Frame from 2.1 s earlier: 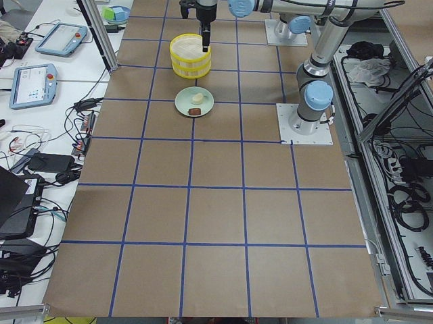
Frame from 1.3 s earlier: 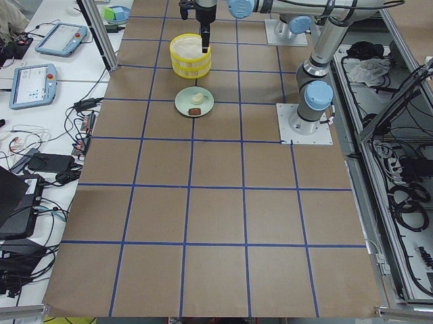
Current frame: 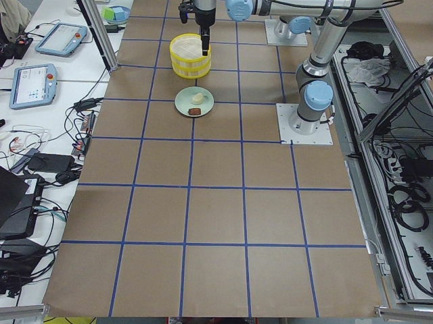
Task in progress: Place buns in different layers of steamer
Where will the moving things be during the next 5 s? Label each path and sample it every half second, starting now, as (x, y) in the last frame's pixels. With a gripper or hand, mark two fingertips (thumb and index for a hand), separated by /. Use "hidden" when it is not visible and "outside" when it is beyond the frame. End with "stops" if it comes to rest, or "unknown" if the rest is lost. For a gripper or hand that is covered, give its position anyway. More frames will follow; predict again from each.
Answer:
white bun: (198, 99) (198, 99) (198, 99) (198, 99) (198, 99) (197, 99) (196, 98) (190, 92) (190, 76) (191, 59) (190, 53)
yellow steamer layer with white liner: (190, 51) (190, 51) (190, 51) (190, 51) (191, 50) (194, 45) (198, 28) (202, 9) (203, 6) (203, 2) (204, 0)
human hand: outside outside outside outside outside outside (23, 29)/(28, 28) (58, 9)/(66, 1) (63, 11)/(70, 3) (68, 12)/(75, 5) (70, 12)/(78, 6)
robot's left gripper: (205, 56)/(204, 43) (200, 68)/(199, 55) (197, 81)/(193, 69) (199, 91)/(193, 80) (201, 97)/(195, 87) (204, 101)/(198, 91) (200, 103)/(195, 94) (193, 95)/(192, 93) (182, 71)/(182, 69) (185, 54)/(185, 53) (194, 53)/(194, 51)
robot's right gripper: outside (208, 9)/outside (198, 30)/(200, 20) (196, 42)/(198, 33) (196, 44)/(198, 37) (199, 37)/(199, 36) (201, 16)/(202, 15) outside outside outside outside

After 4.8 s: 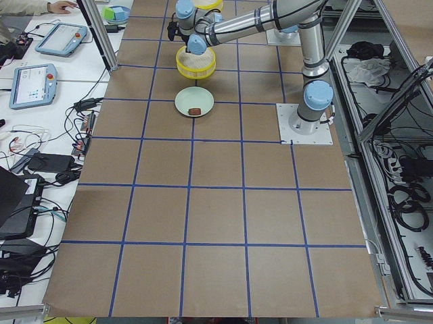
white bun: (191, 51) (188, 56) (186, 61) (185, 62) hidden hidden hidden hidden hidden hidden hidden
yellow steamer layer with white liner: (204, 0) (204, 0) (204, 0) (204, 0) (202, 4) (200, 10) (197, 17) (194, 34) (193, 42) (193, 48) (194, 50)
robot's left gripper: (190, 52)/(190, 50) (194, 55)/(195, 47) (194, 55)/(194, 41) (190, 61)/(189, 47) (184, 74)/(184, 61) (188, 94)/(190, 83) (194, 110)/(196, 99) (193, 114)/(195, 102) (193, 115)/(195, 104) (194, 114)/(195, 106) (193, 109)/(193, 108)
robot's right gripper: outside outside outside outside outside outside (202, 6)/(202, 5) (200, 23)/(200, 22) (199, 33)/(199, 32) (198, 37)/(199, 36) (199, 39)/(199, 38)

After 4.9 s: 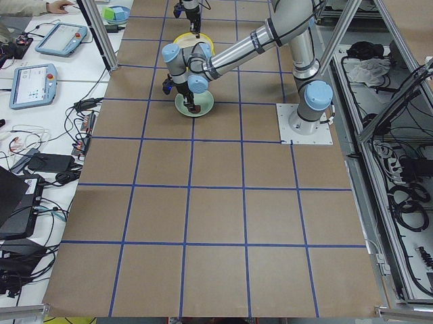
brown bun: (194, 109) (191, 101) (191, 83) (193, 64) (194, 46) (194, 39) (193, 37) (191, 45) (188, 52) stops
robot's left gripper: (194, 110)/(194, 109) (190, 103)/(190, 101) (187, 89)/(187, 88) (188, 63)/(188, 61) (193, 47)/(193, 45) (192, 41)/(192, 39) (194, 44)/(192, 32) (195, 47)/(192, 32) (191, 55)/(189, 41) (194, 57)/(194, 44) (198, 55)/(198, 42)
robot's right gripper: (199, 39)/(199, 38) (201, 39)/(201, 38) (202, 39)/(202, 38) (201, 29)/(204, 21) (203, 4)/outside outside stops

